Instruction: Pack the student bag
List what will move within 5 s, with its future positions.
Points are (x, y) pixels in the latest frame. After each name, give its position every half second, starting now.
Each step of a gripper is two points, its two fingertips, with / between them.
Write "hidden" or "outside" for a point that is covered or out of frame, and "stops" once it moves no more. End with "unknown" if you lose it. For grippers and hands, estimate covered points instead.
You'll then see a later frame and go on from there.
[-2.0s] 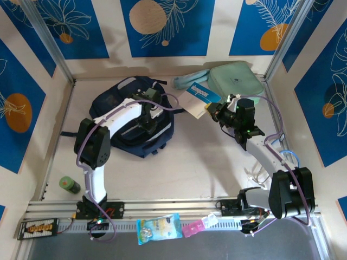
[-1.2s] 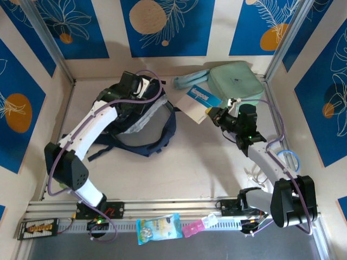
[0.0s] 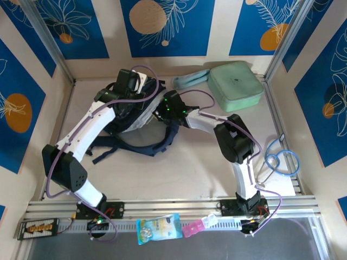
navy blue backpack: (137, 115) (136, 114) (138, 114) (144, 113) (144, 113) (144, 113) (144, 113) (145, 112) (146, 110) (148, 108) (149, 108)
left gripper: (140, 107)/(143, 105) (136, 101)/(138, 99) (145, 102)/(147, 99) (158, 109)/(162, 100) (122, 126)/(130, 115) (115, 136)/(122, 125) (114, 138)/(119, 128) (119, 136)/(123, 129) (127, 133)/(131, 128) (135, 128)/(138, 125) (136, 127)/(139, 123)
right gripper: (153, 115)/(154, 113) (147, 116)/(148, 112) (169, 117)/(166, 104) (196, 120)/(189, 107) (191, 119)/(183, 113) (186, 121)/(179, 114) (174, 128)/(169, 123) (172, 126)/(168, 123) (177, 117)/(174, 114) (155, 136)/(152, 129) (144, 139)/(140, 131)

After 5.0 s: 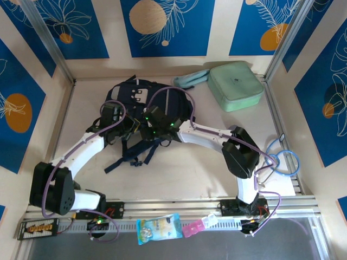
navy blue backpack: (149, 108) (150, 107) (151, 107) (150, 107) (149, 107) (148, 108) (147, 109) (147, 110) (149, 112) (151, 115) (151, 115)
left gripper: (136, 127)/(139, 123) (137, 127)/(140, 123) (137, 127)/(140, 123) (137, 128)/(140, 124) (136, 129)/(139, 125) (133, 130)/(137, 127) (131, 132)/(135, 128) (129, 133)/(132, 128) (124, 131)/(131, 122) (120, 129)/(129, 117) (118, 134)/(128, 119)
right gripper: (144, 139)/(140, 131) (142, 132)/(139, 127) (147, 130)/(145, 128) (164, 133)/(163, 131) (165, 134)/(164, 131) (169, 135)/(168, 133) (173, 137)/(172, 135) (174, 139)/(173, 137) (163, 143)/(161, 140) (152, 147)/(150, 143) (142, 147)/(140, 143)

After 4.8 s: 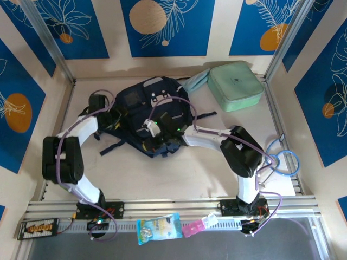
navy blue backpack: (152, 116) (150, 115) (150, 115) (150, 115) (148, 115) (142, 114) (138, 112) stops
left gripper: (117, 127)/(127, 113) (120, 145)/(129, 128) (127, 143)/(132, 132) (127, 140)/(131, 133) (122, 135)/(126, 131) (111, 129)/(114, 124) (103, 125)/(107, 119) (107, 142)/(117, 128) (109, 144)/(117, 133) (112, 143)/(118, 134) (114, 141)/(119, 135)
right gripper: (145, 149)/(143, 145) (136, 144)/(134, 141) (136, 145)/(134, 142) (156, 145)/(154, 142) (162, 144)/(160, 141) (147, 143)/(145, 139) (133, 141)/(131, 138) (130, 144)/(128, 140) (130, 144)/(128, 141) (143, 137)/(142, 134) (157, 130)/(156, 127)

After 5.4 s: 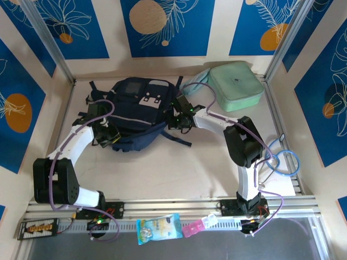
navy blue backpack: (140, 113) (141, 114) (145, 119) (153, 123) stops
left gripper: (117, 140)/(120, 136) (119, 142)/(123, 138) (124, 146)/(127, 141) (137, 144)/(140, 134) (150, 142)/(156, 133) (152, 147)/(159, 140) (153, 150)/(160, 145) (152, 149)/(158, 145) (151, 145)/(153, 144) (144, 140)/(146, 138) (143, 138)/(146, 136)
right gripper: (168, 124)/(166, 121) (174, 121)/(173, 118) (179, 124)/(178, 121) (190, 120)/(189, 117) (197, 117)/(195, 112) (197, 117)/(195, 113) (198, 117)/(196, 112) (198, 117)/(196, 112) (198, 117)/(196, 112) (189, 119)/(187, 114) (185, 115)/(182, 110)

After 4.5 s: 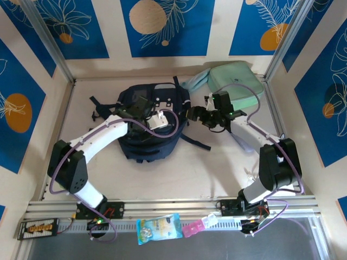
right gripper: (189, 119)/(187, 114) (185, 115)/(182, 110) (180, 111)/(178, 107) (176, 107)/(173, 104) (177, 113)/(175, 110) (178, 118)/(176, 115) (178, 120)/(177, 117) (175, 130)/(173, 127) (173, 136)/(171, 133) (172, 137)/(171, 134) (168, 141)/(166, 138)

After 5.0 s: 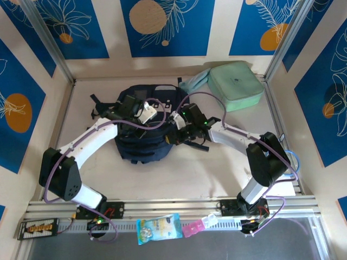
left gripper: (140, 137)/(143, 135) (140, 138)/(143, 136) (140, 138)/(143, 136) (140, 140)/(145, 136) (139, 139)/(150, 134) (153, 145)/(162, 139) (162, 144)/(165, 138) (162, 142)/(165, 139) (160, 142)/(162, 139) (151, 143)/(153, 141) (148, 144)/(150, 141)
right gripper: (168, 141)/(166, 138) (180, 135)/(172, 129) (181, 130)/(172, 122) (173, 132)/(166, 121) (168, 130)/(163, 124) (165, 128)/(161, 124) (164, 128)/(160, 123) (164, 128)/(160, 123) (165, 128)/(161, 123) (170, 128)/(165, 123) (177, 129)/(171, 121)

